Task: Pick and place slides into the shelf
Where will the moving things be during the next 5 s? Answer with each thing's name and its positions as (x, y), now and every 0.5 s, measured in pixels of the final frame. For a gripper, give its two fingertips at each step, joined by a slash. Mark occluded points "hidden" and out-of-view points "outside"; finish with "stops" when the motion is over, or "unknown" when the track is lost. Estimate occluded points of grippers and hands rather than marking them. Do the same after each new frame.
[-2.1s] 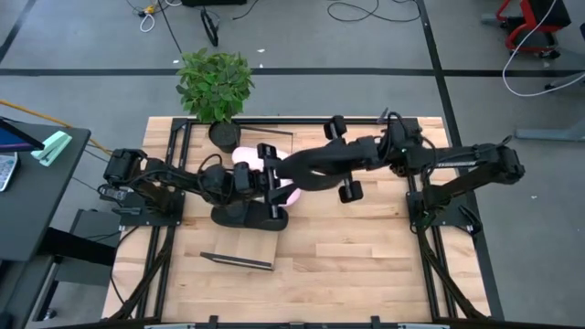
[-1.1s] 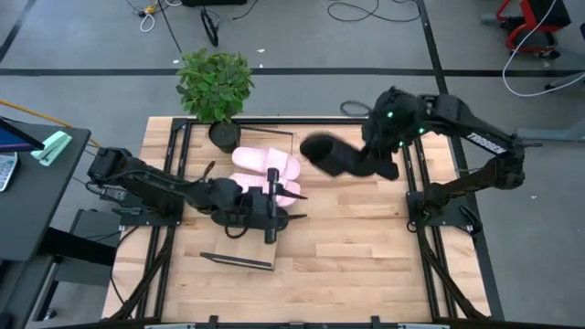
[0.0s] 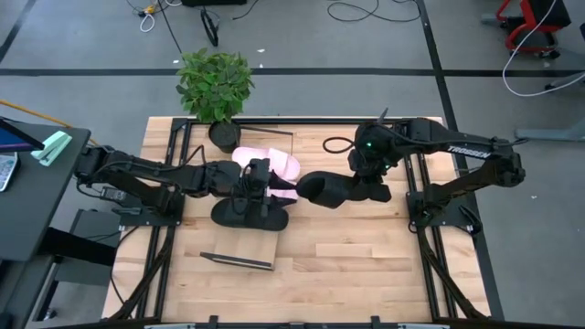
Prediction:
black slide sandal: (336, 189) (333, 190) (327, 194) (322, 195) (315, 195) (303, 199) (282, 209) (264, 221) (255, 236) (250, 235) (248, 238)
robot's left gripper: (295, 187)/(296, 200) (295, 187)/(296, 200) (295, 186)/(296, 199) (295, 185)/(296, 194) (291, 185)/(292, 187) (269, 179)/(270, 180) (240, 194)/(241, 195) (234, 204)/(236, 205) (227, 226)/(229, 226) (225, 225)/(227, 225) (221, 229)/(223, 229)
robot's right gripper: (353, 188)/(352, 184) (349, 189)/(348, 185) (345, 193)/(343, 188) (342, 196)/(340, 192) (349, 202)/(346, 190) (366, 190)/(364, 172) (373, 186)/(372, 168) (371, 183)/(373, 164) (373, 184)/(375, 166) (375, 195)/(377, 178) (368, 195)/(371, 178)

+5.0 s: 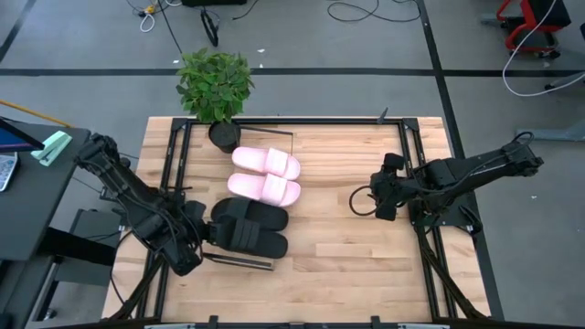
robot's left gripper: (221, 229)/(223, 229) (216, 229)/(219, 230) (216, 232)/(218, 232) (215, 234)/(217, 235) (212, 236)/(216, 237) (211, 235)/(217, 237) (207, 233)/(218, 237) (204, 232)/(217, 237) (199, 223)/(212, 228) (211, 196)/(221, 203) (223, 195)/(228, 200)
robot's right gripper: (368, 195)/(371, 178) (367, 195)/(370, 178) (365, 195)/(369, 178) (364, 195)/(368, 178) (363, 196)/(367, 179) (363, 197)/(367, 180) (363, 198)/(367, 181) (363, 198)/(367, 182) (363, 199)/(366, 182) (366, 196)/(370, 181) (358, 201)/(358, 200)

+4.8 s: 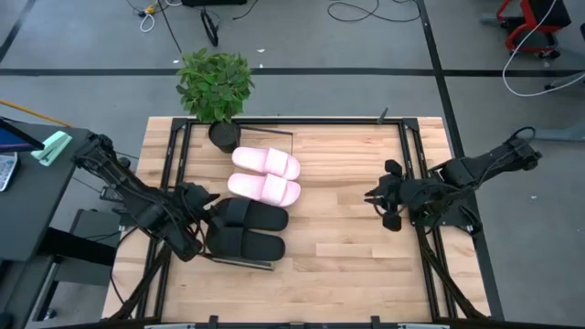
robot's left gripper: (219, 194)/(226, 201) (229, 194)/(230, 196) (246, 192)/(246, 193) (272, 184)/(272, 184) (248, 173)/(248, 173) (235, 169)/(235, 169) (235, 169)/(235, 169) (227, 166)/(227, 166) (222, 165)/(222, 165) (221, 172)/(221, 172) (222, 177)/(222, 177)
robot's right gripper: (364, 201)/(365, 195) (348, 203)/(348, 203) (342, 202)/(342, 202) (342, 199)/(342, 199) (343, 193)/(343, 193) stops

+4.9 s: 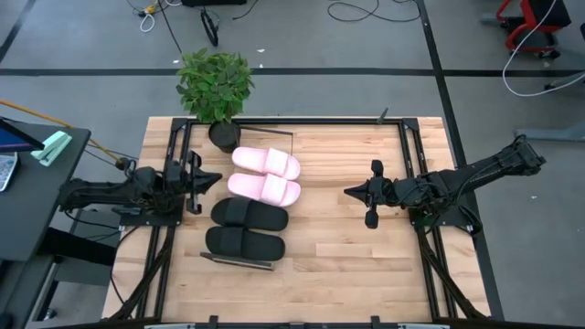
robot's left gripper: (222, 175)/(222, 175) (226, 185)/(226, 185) (230, 191)/(230, 191) stops
robot's right gripper: (344, 192)/(344, 192) (344, 194)/(344, 194) (345, 208)/(345, 208) (351, 200)/(351, 200) (356, 192)/(356, 192) (365, 192)/(365, 192) (365, 192)/(365, 192) (365, 192)/(365, 192) stops

